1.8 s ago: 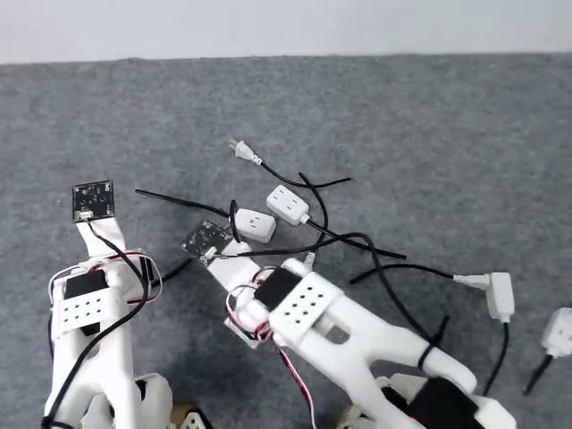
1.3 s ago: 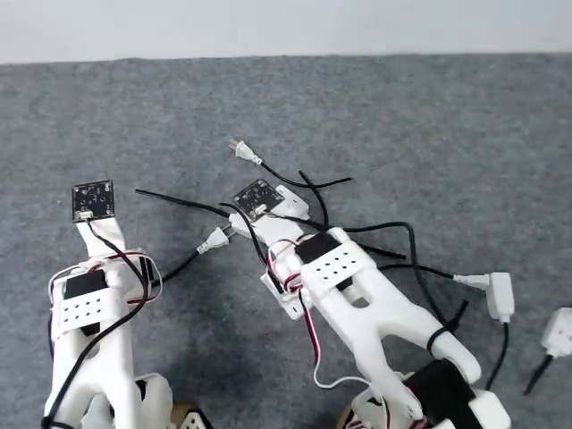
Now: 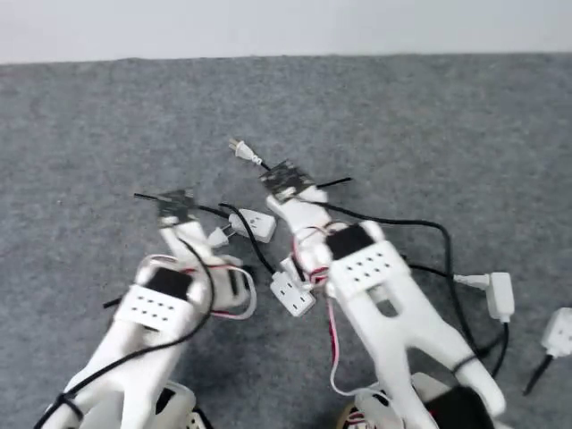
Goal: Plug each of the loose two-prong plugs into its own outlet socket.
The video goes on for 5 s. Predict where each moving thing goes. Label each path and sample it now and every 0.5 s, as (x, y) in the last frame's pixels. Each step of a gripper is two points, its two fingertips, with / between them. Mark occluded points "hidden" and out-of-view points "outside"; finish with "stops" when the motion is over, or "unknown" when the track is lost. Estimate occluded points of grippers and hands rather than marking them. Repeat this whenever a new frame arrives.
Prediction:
white outlet socket with curved black cord: (275, 272) (269, 265) (262, 265) (259, 270) (263, 265) (251, 248) (245, 243) (249, 250) (255, 259) (261, 268) (256, 272)
white outlet socket with straight black cord: (230, 217) (229, 217) (228, 216) (228, 216) (229, 216) (228, 217) (228, 217) (240, 214) (255, 211) (270, 207) (273, 213)
left gripper: (237, 272)/(211, 277) (284, 282)/(248, 279) (310, 286)/(266, 279) (305, 283)/(261, 276) (300, 287)/(267, 276) (287, 282)/(262, 270) (282, 259)/(256, 262) (281, 255)/(255, 259) (280, 256)/(256, 257) (280, 257)/(256, 255) (273, 262)/(250, 260)
right gripper: (311, 263)/(337, 244) (322, 255)/(348, 239) (328, 250)/(353, 236) (329, 251)/(354, 237) (332, 252)/(357, 238) stops

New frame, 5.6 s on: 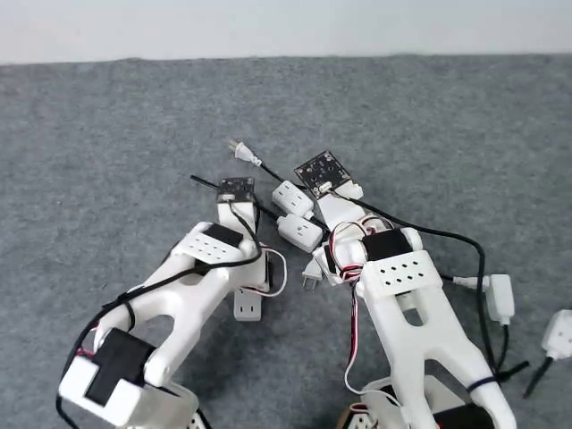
white two-prong plug with curved black cord: (319, 245) (319, 245) (319, 245) (319, 244) (320, 243) (324, 242) (339, 241) (369, 241) (398, 207) (283, 225) (223, 239)
white outlet socket with long black cord: (315, 217) (315, 217) (315, 217) (315, 217) (315, 217) (315, 215) (315, 202) (308, 214) stops
left gripper: (265, 268)/(243, 265) (269, 259)/(231, 259) (222, 243)/(186, 252) (222, 243)/(186, 252) (222, 243)/(186, 252) (222, 243)/(186, 252) (217, 245)/(184, 248) (214, 250)/(182, 246) (214, 253)/(181, 246) (223, 273)/(196, 257) (226, 294)/(205, 271)
right gripper: (335, 255)/(360, 240) (324, 259)/(353, 248) (311, 265)/(344, 263) (308, 264)/(334, 262) (307, 264)/(326, 262) (313, 263)/(331, 261) (332, 260)/(348, 257) (372, 263)/(389, 260) (391, 234)/(410, 234) (298, 265)/(314, 256) (249, 287)/(262, 274)

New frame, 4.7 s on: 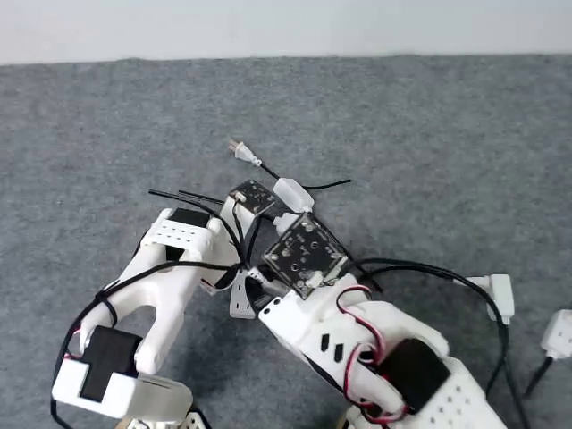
white two-prong plug with curved black cord: (223, 238) (223, 240) (223, 234) (234, 229) (251, 231) (269, 239) (274, 250) (279, 261) (283, 267) (285, 265) (286, 263)
left gripper: (228, 282)/(204, 263) (225, 302)/(206, 277) (225, 304)/(206, 280) (224, 298)/(204, 276) (213, 288)/(189, 269) (190, 273)/(160, 264) (188, 273)/(158, 264) stops
right gripper: (250, 284)/(264, 271) (248, 290)/(261, 276) (247, 288)/(260, 275) (251, 282)/(265, 270) (258, 280)/(273, 270) (274, 286)/(290, 277) (281, 293)/(297, 283) (288, 300)/(304, 290) (292, 303)/(309, 293) stops

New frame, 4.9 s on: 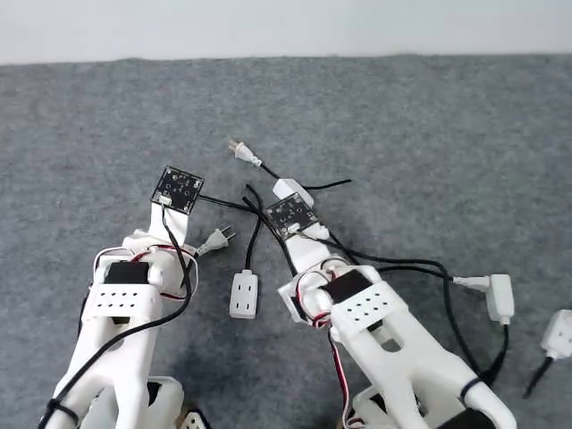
white two-prong plug with curved black cord: (286, 263) (286, 263) (286, 263) (296, 255) (306, 248) (295, 237) (252, 221) (248, 220) (257, 231) (254, 236) (248, 240)
left gripper: (186, 274)/(154, 264) (198, 273)/(156, 264) (198, 273)/(156, 264) (194, 268)/(156, 257) (190, 263)/(156, 251) (192, 264)/(162, 249) (202, 275)/(176, 251) (212, 293)/(189, 266) (199, 287)/(174, 265) (181, 269)/(153, 258) (163, 249)/(133, 250)
right gripper: (293, 298)/(309, 290) (290, 301)/(307, 292) (290, 301)/(307, 292) (301, 292)/(318, 284) (312, 283)/(329, 276) (303, 274)/(320, 267) (264, 264)/(281, 254) (255, 258)/(272, 248) (253, 256)/(271, 249) (247, 260)/(266, 255) (241, 266)/(259, 261)

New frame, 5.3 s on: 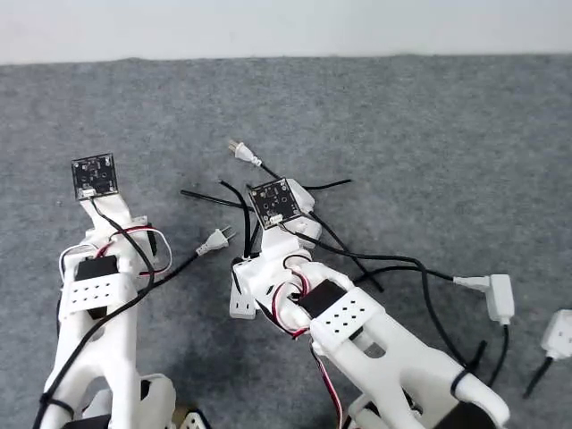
white outlet socket with curved black cord: (248, 273) (248, 274) (249, 275) (250, 278) (251, 281) (250, 280) (249, 280) (247, 278) (279, 262) (440, 229) (520, 265)
white two-prong plug with curved black cord: (245, 242) (246, 241) (247, 246) (249, 259) (251, 273) (245, 269) (239, 266) (234, 262) (271, 246) (442, 211) (532, 240)
white outlet socket with long black cord: (312, 214) (312, 214) (312, 214) (312, 214) (312, 214) (312, 214) (312, 214) (312, 214) (318, 212) (341, 201) (341, 201)
left gripper: (152, 237)/(121, 246) (152, 237)/(121, 246) (153, 237)/(121, 245) (155, 237)/(123, 245) (157, 238)/(125, 244) (144, 235)/(112, 245) (130, 232)/(100, 247) (118, 229)/(88, 248) (116, 228)/(90, 249) (141, 231)/(111, 243) (147, 232)/(114, 241)
right gripper: (237, 269)/(256, 265) (239, 270)/(257, 266) (240, 276)/(259, 270) (242, 289)/(259, 280) (244, 301)/(260, 290) (242, 302)/(258, 292) (241, 304)/(257, 293) (239, 304)/(255, 293) (272, 289)/(290, 280) (426, 251)/(446, 252) (503, 277)/(523, 286)

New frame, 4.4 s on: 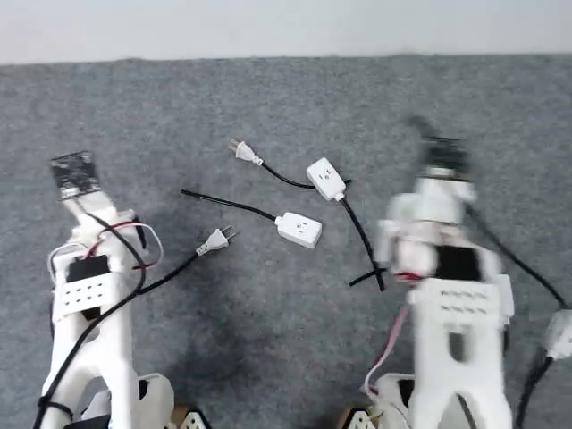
white outlet socket with curved black cord: (424, 222) (504, 258) hidden (512, 273) stops
white two-prong plug with curved black cord: (425, 206) (514, 235) hidden (529, 248) stops
white outlet socket with straight black cord: (273, 220) (273, 220) (273, 220) (273, 220) (271, 223) (271, 224) (271, 223) (259, 237) (253, 249) (257, 249) (259, 248)
left gripper: (140, 231)/(110, 243) (146, 232)/(114, 242) (155, 235)/(123, 242) (172, 249)/(138, 247) (199, 278)/(168, 261) (210, 288)/(183, 265) stops
right gripper: (411, 246)/(431, 246) (488, 272)/(508, 279) (492, 254)/(519, 262) (368, 223)/(394, 216) (303, 226)/(330, 211) (295, 230)/(322, 213) (282, 252)/(306, 232) (268, 260)/(291, 240) (264, 275)/(287, 254) (268, 275)/(289, 253) (271, 272)/(292, 251)

